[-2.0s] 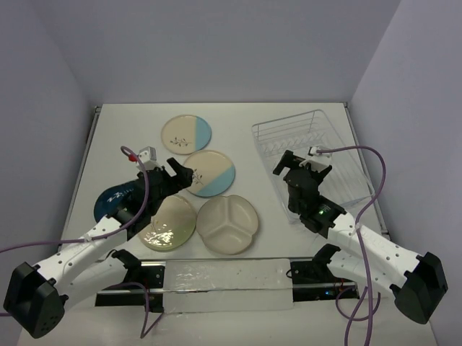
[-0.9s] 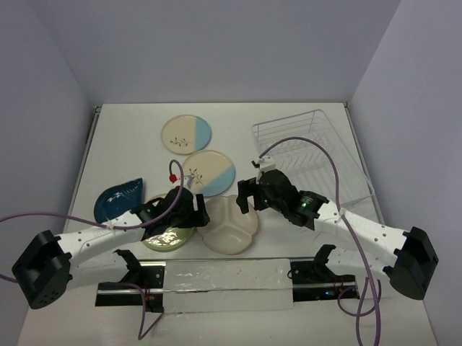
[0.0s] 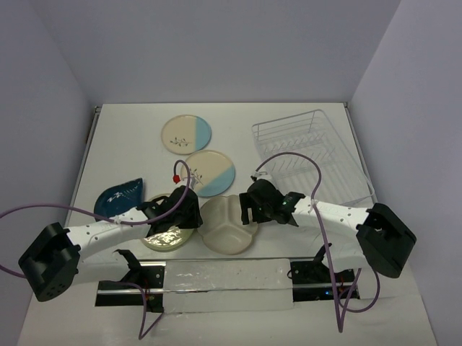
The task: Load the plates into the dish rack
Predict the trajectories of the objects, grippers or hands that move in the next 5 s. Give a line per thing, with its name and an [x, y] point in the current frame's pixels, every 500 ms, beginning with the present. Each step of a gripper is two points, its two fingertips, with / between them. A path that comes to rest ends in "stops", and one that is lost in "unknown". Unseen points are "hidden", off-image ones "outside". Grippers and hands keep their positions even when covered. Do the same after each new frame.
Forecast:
cream divided plate: [227, 224] [227, 224] [226, 221] [241, 191] [288, 145] [323, 112] [326, 115] hidden hidden hidden hidden
robot's left gripper: [195, 222]/[202, 222] [198, 222]/[199, 222] [195, 221]/[199, 221] [185, 176]/[209, 171] [155, 143]/[179, 133] [148, 139]/[172, 129] [154, 141]/[177, 132] stops
robot's right gripper: [243, 218]/[263, 215] [247, 222]/[255, 221] [251, 216]/[252, 216] [263, 184]/[265, 183] [283, 113]/[285, 112] [345, 104]/[348, 103] [345, 103]/[347, 102] [341, 102]/[343, 101] [336, 112]/[338, 110] stops

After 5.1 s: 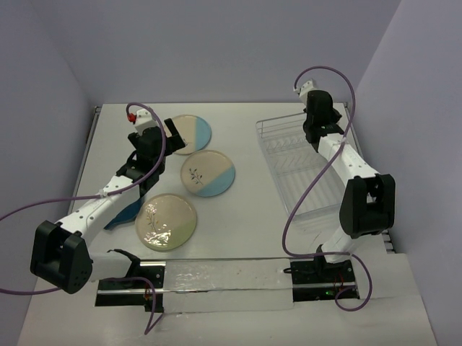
robot's left gripper: [154, 142]/[177, 133] [155, 141]/[178, 133] [156, 141]/[179, 133] [157, 141]/[180, 133] [158, 141]/[182, 134] [160, 141]/[183, 134] [162, 137]/[185, 130] [165, 117]/[189, 110] [162, 118]/[185, 112] stops
robot's right gripper: [335, 114]/[337, 113] [326, 123]/[336, 116] [327, 131]/[342, 120] [328, 127]/[346, 117] [315, 121]/[331, 113] [325, 111]/[330, 108] [331, 118]/[337, 115] [334, 123]/[340, 121] [336, 131]/[342, 131] [335, 137]/[340, 136] [314, 150]/[339, 147]

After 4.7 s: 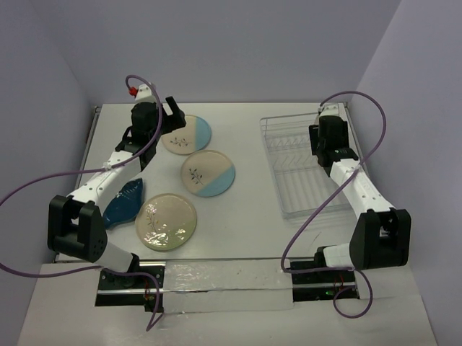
larger cream and blue plate: [208, 173] [208, 173] [208, 173] [208, 173] [208, 173] [209, 173] [210, 172] [209, 172] [208, 168] [207, 162] [210, 160]
robot's left gripper: [160, 119]/[182, 113] [160, 118]/[182, 112] [160, 123]/[182, 116] [167, 158]/[186, 148] [174, 173]/[191, 166] [180, 174]/[186, 172] [183, 172]/[183, 172] [183, 171]/[183, 171] [183, 171]/[183, 171] [183, 171]/[184, 171] [192, 174]/[192, 174]
robot's right gripper: [321, 146]/[341, 144] [315, 140]/[341, 137] [306, 117]/[336, 116] [244, 142]/[268, 138] [233, 161]/[256, 160] [228, 163]/[250, 164] [221, 167]/[241, 169] [217, 166]/[233, 170] [217, 159]/[232, 164] [216, 151]/[227, 155] [212, 158]/[215, 159]

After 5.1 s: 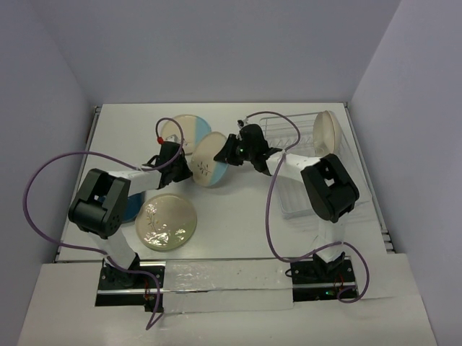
larger cream and blue plate: [210, 159] [237, 121] [297, 89] [318, 116] [323, 127] [323, 122] [325, 120] [325, 133] [323, 135] [322, 138] [320, 138]
robot's left gripper: [192, 173]/[192, 173] [185, 151]/[204, 144] [156, 135]/[176, 124] [153, 146]/[172, 134] [152, 142]/[172, 131] [153, 141]/[172, 129] stops
robot's right gripper: [214, 159]/[216, 160] [227, 148]/[229, 148] [305, 90]/[309, 89] [318, 115]/[321, 115] [318, 124]/[321, 124] [321, 120]/[324, 119] [324, 114]/[327, 113] [321, 123]/[324, 122] [319, 130]/[322, 130] [316, 131]/[327, 128] [319, 109]/[336, 105]

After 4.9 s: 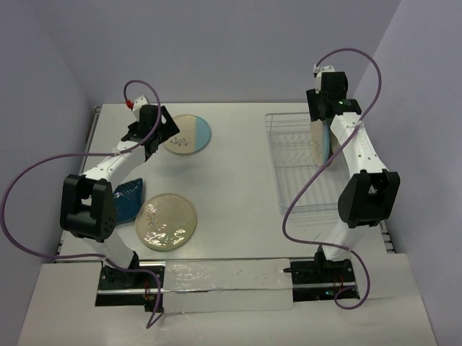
smaller cream and blue plate: [186, 134] [186, 134] [186, 134] [186, 134] [187, 134] [188, 134] [194, 141] [199, 148] [199, 148] [197, 148] [193, 143]
robot's left gripper: [153, 139]/[173, 127] [155, 139]/[175, 129] [146, 136]/[164, 124] [149, 134]/[162, 125] [158, 138]/[164, 134] [161, 138]/[161, 138] [172, 148]/[172, 148] [173, 152]/[173, 152] stops
robot's right gripper: [317, 115]/[333, 111] [306, 89]/[332, 84] [249, 96]/[273, 90] [244, 106]/[266, 106] [243, 107]/[266, 107] [242, 108]/[264, 109] [223, 128]/[244, 128] [213, 132]/[233, 136] [207, 140]/[225, 146] [204, 143]/[220, 148] [203, 134]/[215, 139]

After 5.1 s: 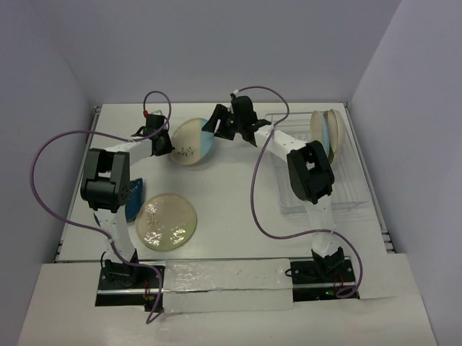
smaller cream and blue plate: [193, 141] [192, 139] [195, 137] [219, 112] [287, 103] [310, 114] [312, 121] [312, 126] [313, 130] [313, 133] [314, 139]
robot's left gripper: [170, 151]/[170, 151] [172, 151]/[172, 151] [175, 151]/[175, 151] [154, 132]/[175, 123] [149, 143]/[170, 133] [150, 144]/[170, 134] stops
robot's right gripper: [201, 130]/[213, 135] [194, 130]/[204, 134] [200, 138]/[202, 139] [222, 110]/[225, 109] [293, 90]/[296, 90] [310, 109]/[313, 108] [311, 113]/[315, 112] [312, 117]/[315, 115] [310, 122]/[313, 121] [311, 125]/[314, 124] [311, 122]/[319, 120]

